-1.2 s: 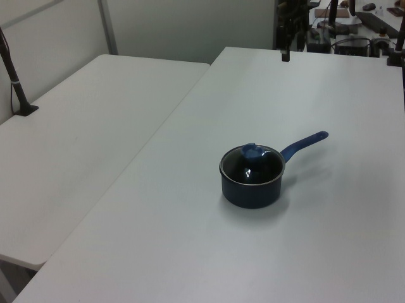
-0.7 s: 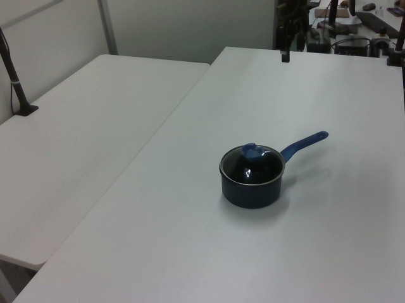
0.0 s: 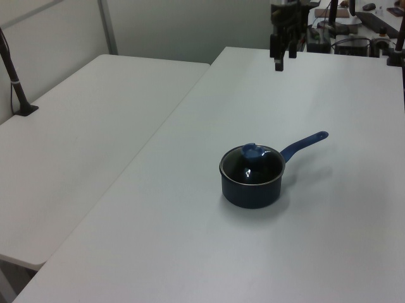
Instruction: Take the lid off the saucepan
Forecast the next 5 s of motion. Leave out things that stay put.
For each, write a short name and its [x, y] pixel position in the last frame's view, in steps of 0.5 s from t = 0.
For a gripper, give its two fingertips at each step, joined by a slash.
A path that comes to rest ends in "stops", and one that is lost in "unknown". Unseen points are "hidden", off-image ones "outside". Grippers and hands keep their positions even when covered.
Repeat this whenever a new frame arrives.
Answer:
glass lid with blue knob: [252, 164] [252, 164] [252, 164] [252, 165] [251, 167] [251, 167] [251, 167] [251, 148] [255, 124] [261, 107] [263, 121]
gripper: [291, 60]/[279, 72] [263, 94]/[252, 108] [258, 127]/[249, 146] [255, 147]/[246, 167] [254, 147]/[246, 165] [255, 145]/[246, 164] [254, 149]/[247, 163] [252, 134]/[245, 147] [261, 104]/[253, 113] [264, 93]/[255, 101] [265, 109]/[258, 118]

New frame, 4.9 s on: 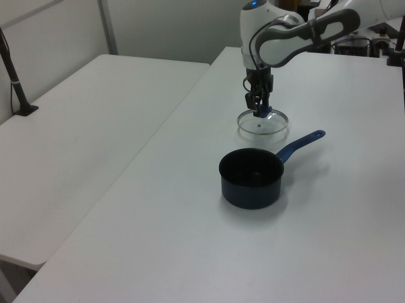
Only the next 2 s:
gripper: [265, 108]/[257, 117] [266, 112]/[258, 121] [267, 111]/[257, 123] [265, 104]/[253, 118] [280, 74]/[267, 88]

